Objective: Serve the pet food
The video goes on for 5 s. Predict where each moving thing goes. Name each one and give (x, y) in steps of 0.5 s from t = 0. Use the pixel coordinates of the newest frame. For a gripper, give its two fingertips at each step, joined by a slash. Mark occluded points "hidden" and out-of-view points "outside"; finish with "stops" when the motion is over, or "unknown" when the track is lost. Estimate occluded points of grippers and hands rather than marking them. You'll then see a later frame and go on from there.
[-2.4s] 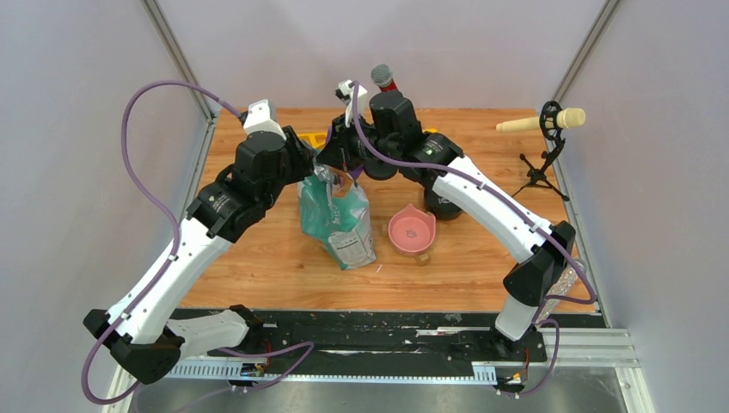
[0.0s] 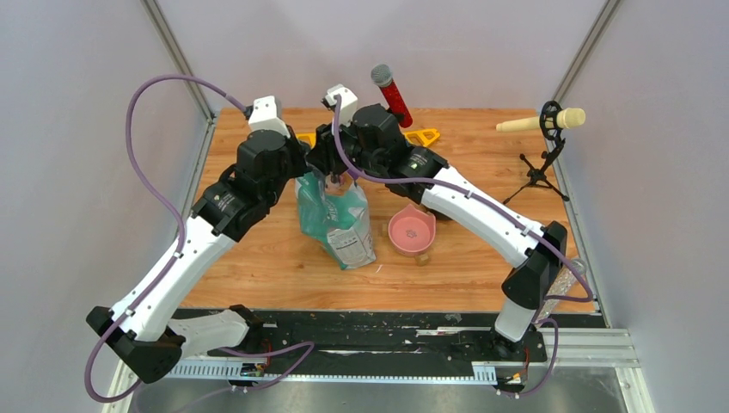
robot's left gripper: (303, 148)/(303, 148) (302, 151)/(302, 151) (305, 151)/(305, 151) (302, 152)/(302, 152) (287, 181)/(287, 181) (302, 160)/(302, 160) (304, 156)/(304, 156) (302, 154)/(302, 154) (301, 151)/(301, 151) stops
robot's right gripper: (310, 155)/(317, 151) (314, 154)/(321, 149) (312, 150)/(316, 148) (311, 143)/(313, 142) (328, 122)/(329, 121) (308, 151)/(327, 135) (310, 161)/(327, 146) (314, 161)/(333, 146) (306, 156)/(326, 142) (316, 176)/(333, 159) (326, 187)/(343, 167)

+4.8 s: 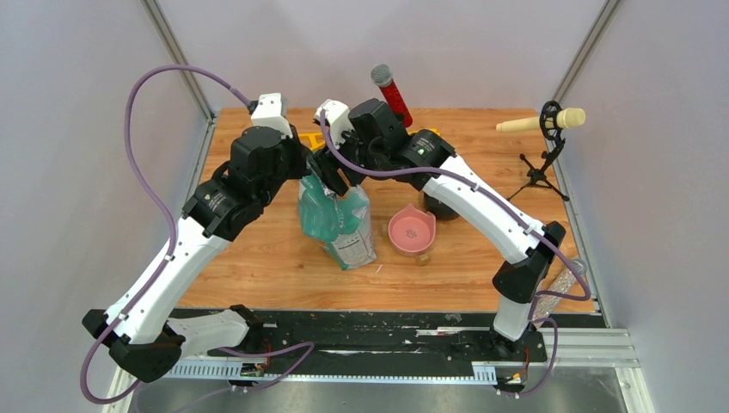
teal pet food bag: (337, 214) (337, 213) (337, 214) (338, 214) (340, 210) (342, 204) (349, 199) (353, 191) (347, 191) stops
robot's left gripper: (305, 148)/(305, 148) (303, 147)/(303, 147) (291, 157)/(317, 153) (298, 161)/(320, 157) (315, 161)/(315, 161) (303, 147)/(303, 147) (319, 136)/(319, 136) (330, 122)/(330, 122) (316, 126)/(336, 134) (312, 119)/(342, 129) (249, 160)/(285, 165)
robot's right gripper: (325, 185)/(342, 166) (324, 177)/(331, 171) (322, 172)/(323, 171) (324, 168)/(325, 167) (335, 159)/(337, 159) (358, 147)/(359, 146) (369, 154)/(370, 153) (377, 145)/(379, 144) (365, 150)/(386, 137) (393, 146)/(426, 134) (472, 181)/(509, 176)

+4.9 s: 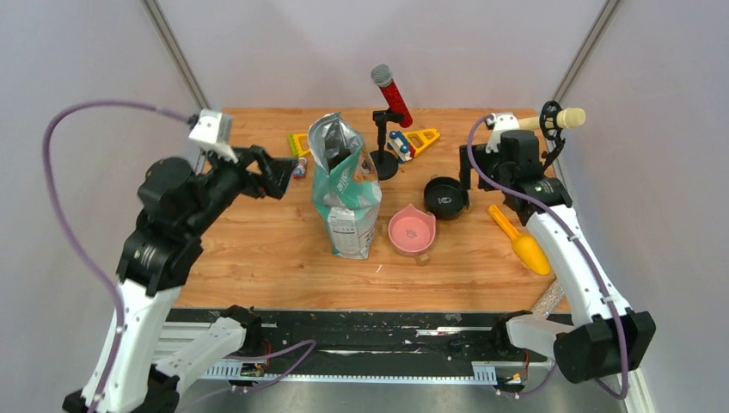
yellow plastic scoop: (523, 244) (523, 244) (521, 239) (502, 212) (452, 190) (415, 194) (408, 188) (409, 185) (410, 178) (394, 165) (383, 179)
robot's left gripper: (262, 149)/(297, 157) (213, 210)/(250, 203) (201, 222)/(239, 210) (212, 218)/(248, 211) (286, 187)/(311, 198) (348, 172)/(360, 186) (371, 179)/(379, 195) (387, 187)/(388, 196) (384, 182)/(384, 182) (366, 154)/(366, 154) (362, 170)/(362, 170)
robot's right gripper: (462, 173)/(499, 169) (486, 211)/(511, 198) (493, 222)/(499, 218) (487, 182)/(494, 176) (449, 167)/(453, 157) (423, 193)/(423, 178) (425, 180)/(424, 164) (421, 168)/(420, 152) (428, 181)/(431, 131) (424, 192)/(438, 167) (426, 198)/(444, 185)

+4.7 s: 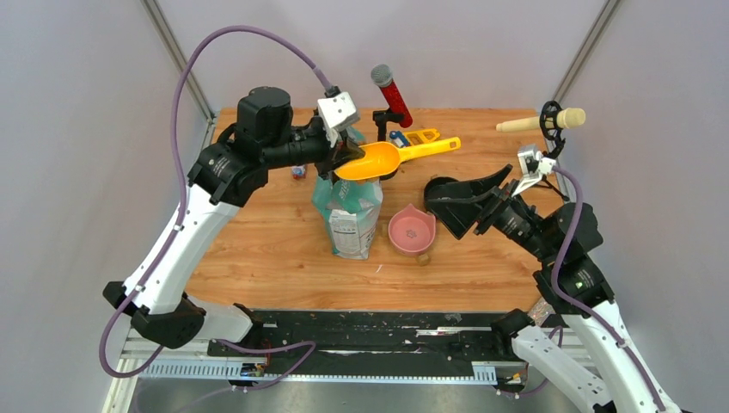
yellow plastic scoop: (387, 159) (382, 189) (383, 189) (386, 190) (388, 192) (395, 190) (418, 163) (437, 152) (442, 153) (441, 155) (453, 157)
robot's left gripper: (364, 153)/(364, 153) (358, 179)/(358, 179) (363, 177)/(363, 177) (364, 176)/(364, 176) (367, 178)/(367, 178) (361, 148)/(373, 185) (297, 114)/(336, 124) (302, 141)/(337, 146) (317, 145)/(317, 145) (297, 146)/(297, 146) (325, 138)/(325, 138)
robot's right gripper: (427, 201)/(444, 184) (419, 195)/(438, 185) (412, 197)/(422, 187) (414, 194)/(421, 187) (417, 192)/(421, 188) (420, 192)/(421, 189) (446, 168)/(451, 165) (455, 164)/(461, 163) (458, 165)/(464, 164) stops

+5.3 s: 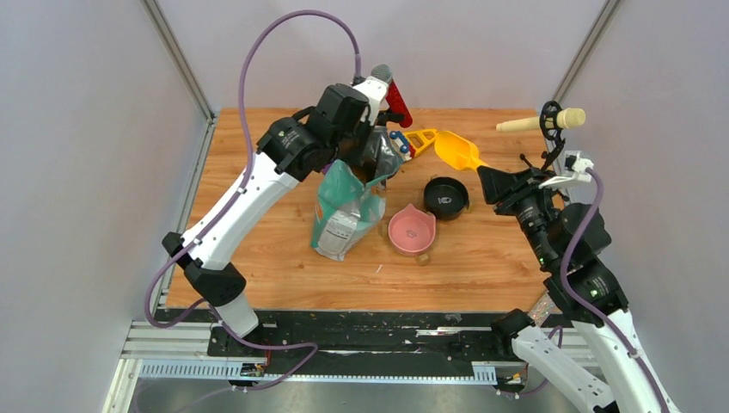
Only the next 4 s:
teal pet food bag: (354, 196) (366, 203) (374, 208) (373, 208) (373, 209) (372, 209) (371, 208) stops
yellow plastic scoop: (467, 157) (466, 152) (453, 157) (429, 172) (413, 178) hidden hidden hidden (393, 185)
robot's left gripper: (361, 146)/(361, 146) (403, 161)/(403, 161) (402, 159)/(402, 159) (400, 157)/(400, 157) (400, 155)/(400, 155) (397, 153)/(397, 153) (400, 157)/(400, 157) (396, 157)/(396, 157) (391, 153)/(391, 153)
robot's right gripper: (481, 168)/(488, 169) (517, 164)/(524, 165) (468, 162)/(476, 163) (442, 175)/(449, 175) (423, 169)/(432, 169) (404, 177)/(413, 177) (399, 189)/(406, 191) (397, 190)/(402, 194) (410, 183)/(414, 188)

